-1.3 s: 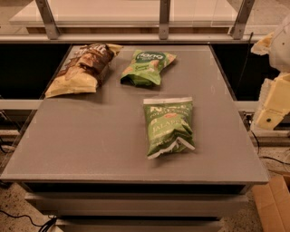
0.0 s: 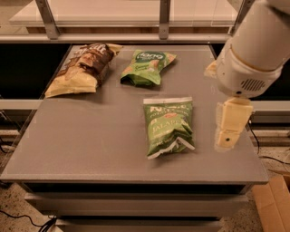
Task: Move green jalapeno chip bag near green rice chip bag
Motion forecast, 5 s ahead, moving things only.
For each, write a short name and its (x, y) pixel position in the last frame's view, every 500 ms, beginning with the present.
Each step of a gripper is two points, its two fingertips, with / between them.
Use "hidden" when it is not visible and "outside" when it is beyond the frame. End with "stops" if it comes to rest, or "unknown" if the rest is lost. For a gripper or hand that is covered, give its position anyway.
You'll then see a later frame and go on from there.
green jalapeno chip bag: (169, 127) (169, 127) (169, 127) (169, 127) (170, 126) (170, 125) (170, 122) (169, 118) (167, 104) (166, 85) (165, 68)
robot gripper with cream fingers: (221, 149)/(205, 74) (202, 159)/(181, 88) (187, 162)/(165, 95) (176, 159)/(157, 100) (172, 152)/(158, 108) (169, 144)/(162, 120) (168, 138)/(165, 127) (168, 133)/(165, 122) (167, 117)/(164, 107) (166, 97)/(163, 88) (165, 80)/(163, 72)

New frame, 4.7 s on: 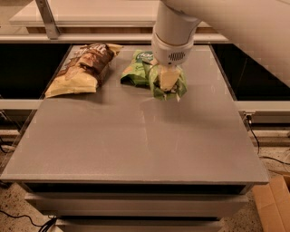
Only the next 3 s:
green jalapeno chip bag: (165, 79) (166, 65) (168, 56) (172, 54) (174, 55) (175, 57) (175, 59)
robot gripper with cream fingers: (165, 91)/(163, 82) (165, 77)/(163, 69) (167, 68)/(165, 60) (169, 64)/(168, 57) (171, 65)/(169, 57) (171, 67)/(170, 57) (172, 71)/(170, 54)

